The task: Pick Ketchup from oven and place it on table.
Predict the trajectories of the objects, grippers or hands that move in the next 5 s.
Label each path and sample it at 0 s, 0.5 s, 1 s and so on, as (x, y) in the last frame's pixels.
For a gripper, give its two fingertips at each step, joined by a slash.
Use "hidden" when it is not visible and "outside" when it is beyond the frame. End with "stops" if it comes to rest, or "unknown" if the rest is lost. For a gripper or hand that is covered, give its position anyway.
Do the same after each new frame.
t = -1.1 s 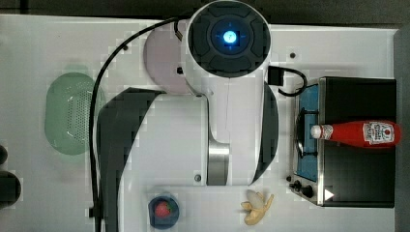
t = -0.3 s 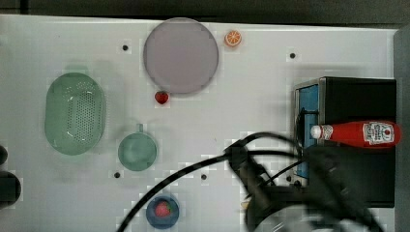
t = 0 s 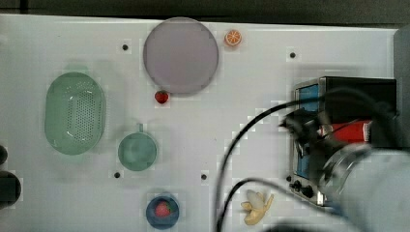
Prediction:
red ketchup bottle: (359, 134) (359, 134) (359, 134) (359, 134) (359, 134) (363, 128) (375, 131) (389, 123) (332, 104) hidden hidden
gripper: (317, 174)/(296, 128) (349, 156)/(339, 118) (384, 155)/(378, 117) (386, 143)/(387, 109) (362, 148)/(364, 117) (367, 140)/(368, 118) (380, 145)/(382, 122) (406, 138)/(404, 110) (350, 114)/(340, 80) (242, 98)/(224, 72) (216, 114)/(199, 95)

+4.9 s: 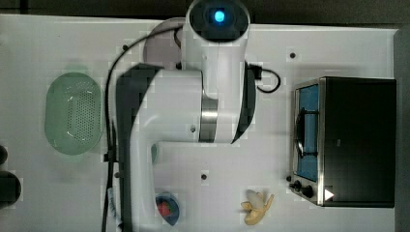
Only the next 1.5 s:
gripper: (212, 110)/(194, 90) (223, 127)/(210, 110) (229, 145)/(217, 128) (231, 142)/(215, 120)

